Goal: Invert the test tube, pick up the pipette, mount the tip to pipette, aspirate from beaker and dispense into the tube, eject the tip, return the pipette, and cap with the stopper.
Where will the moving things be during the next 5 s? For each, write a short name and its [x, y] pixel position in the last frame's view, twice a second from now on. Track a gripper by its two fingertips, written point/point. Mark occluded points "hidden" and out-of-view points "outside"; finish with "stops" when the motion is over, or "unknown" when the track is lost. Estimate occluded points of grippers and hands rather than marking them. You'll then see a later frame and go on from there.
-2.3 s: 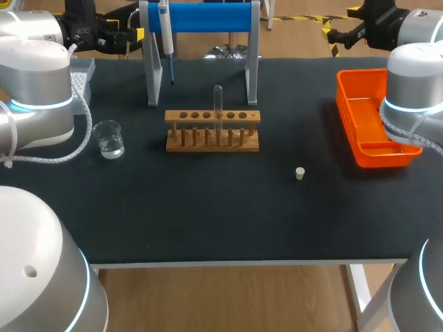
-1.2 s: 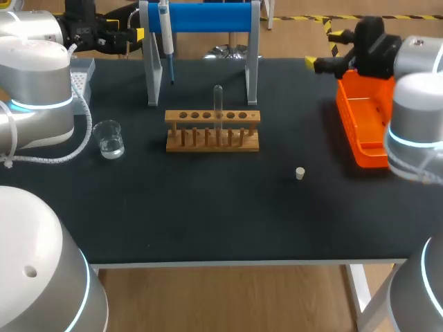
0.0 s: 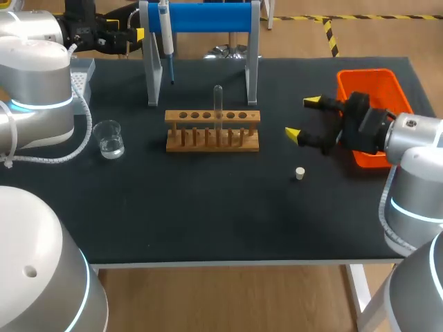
robot's left gripper: [120, 24]/[142, 31] [121, 23]/[143, 31] [142, 52]/[163, 70] [150, 90]/[172, 112] [153, 97]/[174, 118] stops
robot's right gripper: [284, 129]/[300, 103] [285, 129]/[301, 104] [285, 129]/[301, 103] [285, 129]/[301, 104] [285, 129]/[301, 103] [283, 128]/[298, 103] [261, 120]/[267, 93] [242, 112]/[241, 87] [231, 110]/[226, 86] [222, 110]/[217, 88] [213, 111]/[209, 90]

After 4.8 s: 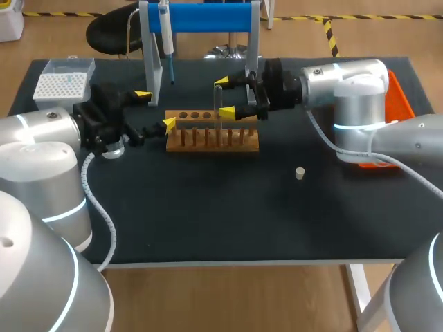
clear glass test tube: [218, 114] [218, 114] [218, 114] [219, 111] [219, 107] [219, 102] [219, 95] [227, 96] [232, 97] [236, 93] [241, 97]
robot's right gripper: [217, 111]/[213, 88] [211, 109]/[208, 92] [208, 106]/[206, 97] [207, 102]/[206, 97] [209, 96]/[207, 91] [208, 91]/[207, 85] [208, 82]/[207, 76] [216, 81]/[214, 75] [222, 83]/[221, 77] [225, 78]/[224, 74] [230, 72]/[229, 72]

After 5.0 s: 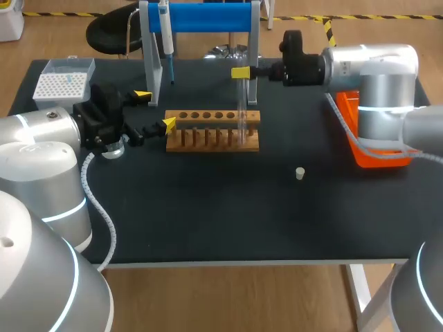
clear glass test tube: [242, 97] [245, 107] stops
robot's left gripper: [153, 97]/[174, 118] [153, 97]/[174, 118] [153, 97]/[174, 118] [153, 97]/[174, 118] [153, 97]/[174, 118] [153, 97]/[174, 118] [158, 90]/[177, 120] [164, 90]/[180, 127] [182, 96]/[191, 131] [203, 101]/[206, 125] [224, 109]/[226, 134]
robot's right gripper: [230, 72]/[229, 73] [231, 78]/[230, 82] [230, 79]/[230, 85] [231, 82]/[231, 88] stops

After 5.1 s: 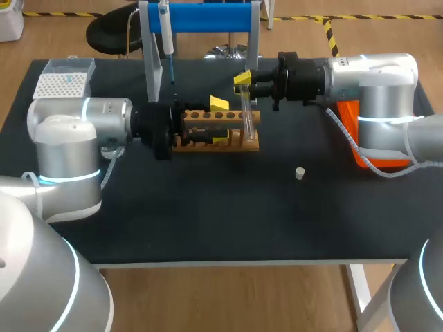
robot's left gripper: [228, 110]/[228, 134] [247, 111]/[244, 136] [259, 112]/[255, 137] [262, 115]/[259, 133] [261, 118]/[259, 130] [260, 121]/[259, 127] stops
robot's right gripper: [232, 82]/[232, 88] [232, 82]/[232, 88] [232, 82]/[232, 88] [232, 82]/[232, 88] [232, 82]/[232, 88] [232, 81]/[232, 88] [232, 71]/[231, 99] [246, 75]/[246, 97] [284, 100]/[286, 104] [277, 122]/[285, 109] [263, 124]/[275, 108]

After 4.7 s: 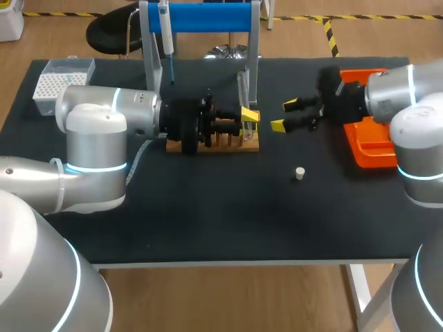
clear glass test tube: [245, 105] [243, 103] [241, 101] [232, 101] [221, 87] [221, 82] [224, 80] stops
robot's left gripper: [258, 121]/[257, 127] [258, 121]/[257, 127] [258, 118]/[257, 124] [241, 100]/[241, 109] [233, 73]/[233, 81] [236, 54]/[237, 60] [236, 54]/[238, 59] stops
robot's right gripper: [271, 126]/[282, 110] [257, 125]/[270, 108] [253, 127]/[266, 111] [253, 128]/[266, 111] [253, 128]/[266, 111] [253, 128]/[266, 111] [253, 127]/[266, 111] [253, 127]/[266, 111] [250, 125]/[264, 107] [233, 129]/[249, 110] [230, 134]/[247, 113]

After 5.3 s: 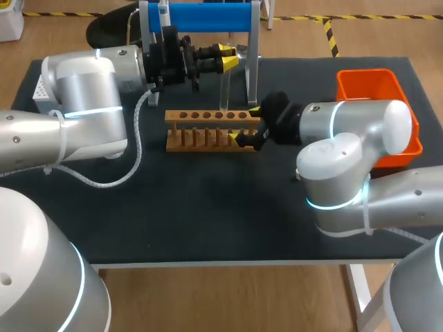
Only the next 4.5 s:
clear glass test tube: [226, 79] [226, 79] [225, 78] [225, 77] [225, 80] [224, 82] [222, 85] [221, 88] [221, 90] [221, 91]
robot's left gripper: [237, 51]/[238, 57] [237, 51]/[238, 57] [237, 51]/[238, 57] [236, 47]/[238, 53] [235, 54]/[237, 59] [233, 58]/[235, 63] [232, 60]/[233, 65] [230, 63]/[232, 68] stops

